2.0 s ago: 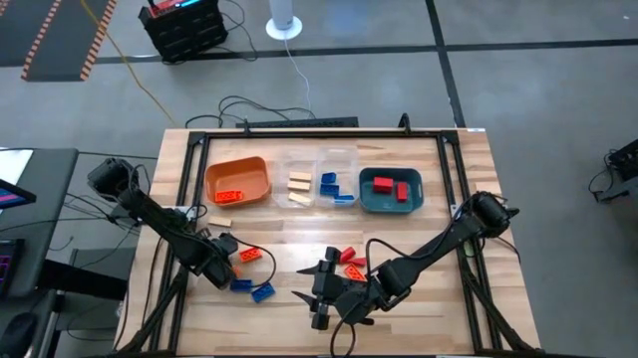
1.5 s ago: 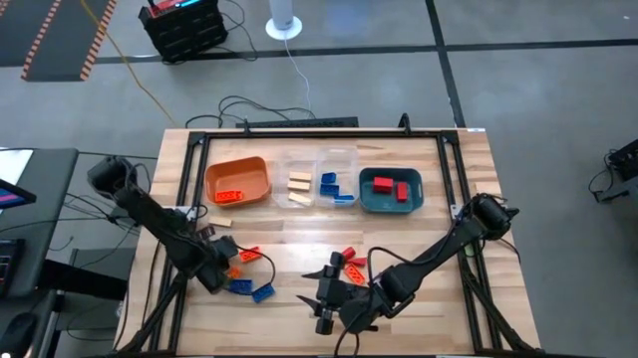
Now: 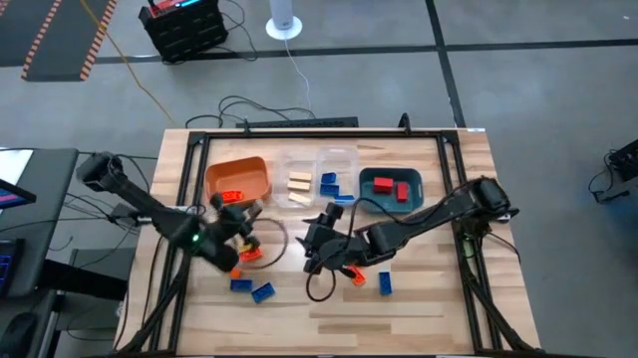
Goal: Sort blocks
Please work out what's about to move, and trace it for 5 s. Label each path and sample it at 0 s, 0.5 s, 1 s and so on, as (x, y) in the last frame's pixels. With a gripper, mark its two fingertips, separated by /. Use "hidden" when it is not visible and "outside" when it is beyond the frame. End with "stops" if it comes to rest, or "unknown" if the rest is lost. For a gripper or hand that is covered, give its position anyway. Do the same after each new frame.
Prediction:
wooden block: (253, 208) hidden hidden (289, 194) stops
robot's left gripper: (257, 204)/(262, 210) (284, 171)/(287, 177) (296, 175)/(300, 183) (291, 174)/(294, 186) (265, 230)/(267, 243) (227, 239)/(232, 251) (239, 244)/(243, 256) (249, 239)/(252, 255) (251, 241)/(254, 257) (250, 243)/(253, 256) (244, 224)/(246, 230)
robot's right gripper: (296, 237)/(303, 219) (310, 238)/(317, 221) (310, 243)/(318, 226) (316, 249)/(324, 232) (315, 266)/(324, 249) (315, 286)/(323, 268) (309, 278)/(316, 259) (305, 277)/(311, 258) stops

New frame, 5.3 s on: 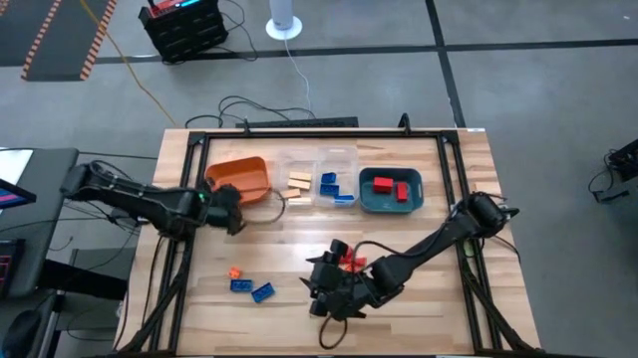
robot's left gripper: (234, 197)/(238, 203) (230, 179)/(236, 184) (225, 181)/(232, 186) (229, 169)/(238, 178) (235, 205)/(238, 218) (229, 224)/(228, 237) (258, 269)/(257, 284) (262, 284)/(266, 299) (264, 279)/(268, 296) stops
robot's right gripper: (300, 277)/(307, 258) (294, 277)/(300, 257) (295, 280)/(300, 260) (295, 280)/(301, 260) (297, 279)/(302, 260) (296, 280)/(301, 260) (329, 276)/(335, 257) (329, 276)/(336, 258) (326, 281)/(333, 262) stops

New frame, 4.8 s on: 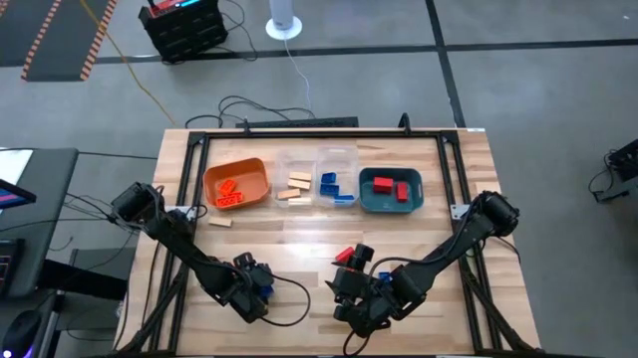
blue toy brick: (263, 292) hidden hidden (293, 268) (293, 284) (300, 281) (300, 283) (298, 282) hidden hidden hidden
robot's left gripper: (262, 275)/(268, 296) (263, 282)/(264, 291) (272, 266)/(274, 275) (298, 263)/(298, 274) (299, 281)/(296, 292) (304, 279)/(301, 289) (304, 282)/(301, 292) (307, 276)/(304, 290) (279, 235)/(281, 256) (259, 239)/(261, 260) (241, 261)/(243, 281)
robot's right gripper: (325, 281)/(332, 262) (325, 281)/(332, 262) (331, 280)/(338, 261) (320, 270)/(327, 252) (313, 299)/(310, 284) (307, 294)/(304, 279) (301, 290)/(297, 277) (301, 289)/(298, 280) (312, 266)/(311, 257) (319, 197)/(324, 189) (328, 186)/(333, 179)

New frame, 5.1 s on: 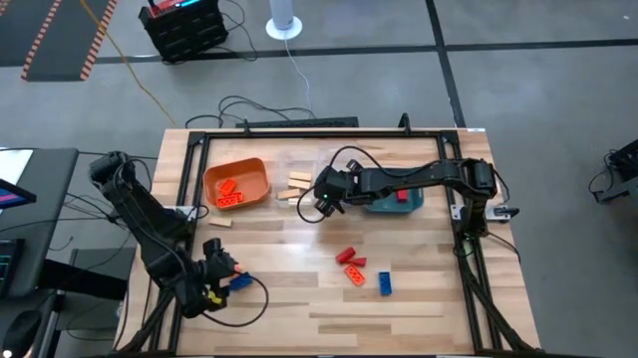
robot's left gripper: (238, 264)/(240, 284) (236, 278)/(237, 298) (249, 270)/(252, 289) (249, 275)/(251, 295) (244, 281)/(246, 301) stops
robot's right gripper: (327, 189)/(333, 182) (325, 204)/(332, 192) (339, 278)/(339, 263) (360, 267)/(360, 251) (375, 272)/(376, 257) (387, 284)/(397, 272) (395, 292)/(401, 278) (384, 300)/(386, 285) (369, 299)/(365, 283) (370, 290)/(363, 269) (373, 286)/(366, 267)

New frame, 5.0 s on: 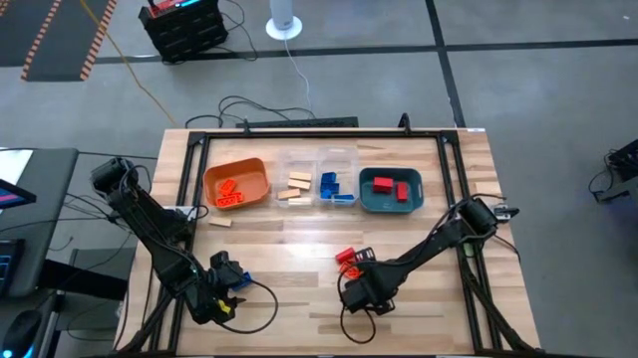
red cylinder block: (345, 256) (345, 256) (345, 256) (345, 256) hidden hidden (331, 222) (327, 213) stops
robot's left gripper: (243, 281)/(245, 300) (243, 281)/(245, 300) (243, 278)/(246, 298) (243, 278)/(246, 298) (246, 275)/(248, 295) (248, 272)/(250, 292) (242, 276)/(243, 296) (242, 265)/(247, 284) (242, 265)/(248, 283) (244, 268)/(250, 286) (244, 271)/(249, 289)
robot's right gripper: (373, 286)/(366, 267) (369, 292)/(362, 275) (370, 301)/(360, 285) (367, 301)/(360, 291) (351, 274)/(349, 266) (335, 193)/(337, 185) (340, 191)/(344, 179) (322, 239)/(323, 225) (327, 263)/(328, 248) stops

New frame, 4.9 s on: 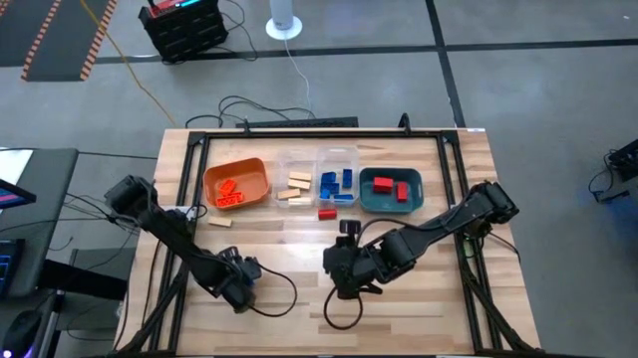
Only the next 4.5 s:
blue toy brick: hidden hidden (260, 257) (273, 251) (286, 244) (296, 238) (293, 246) (284, 264) (275, 264) (274, 259)
robot's left gripper: (244, 271)/(249, 289) (247, 273)/(248, 281) (269, 248)/(271, 258) (287, 241)/(290, 252) (296, 237)/(300, 249) (300, 232)/(304, 244) (299, 234)/(302, 246) (290, 268)/(291, 280) (278, 257)/(278, 268) (278, 256)/(278, 267)
robot's right gripper: (328, 264)/(329, 249) (328, 264)/(329, 249) (322, 262)/(325, 248) (302, 259)/(306, 244) (293, 257)/(298, 242) (288, 252)/(294, 237) (286, 244)/(294, 230) (294, 269)/(297, 254) (285, 278)/(287, 264) (288, 267)/(290, 253)

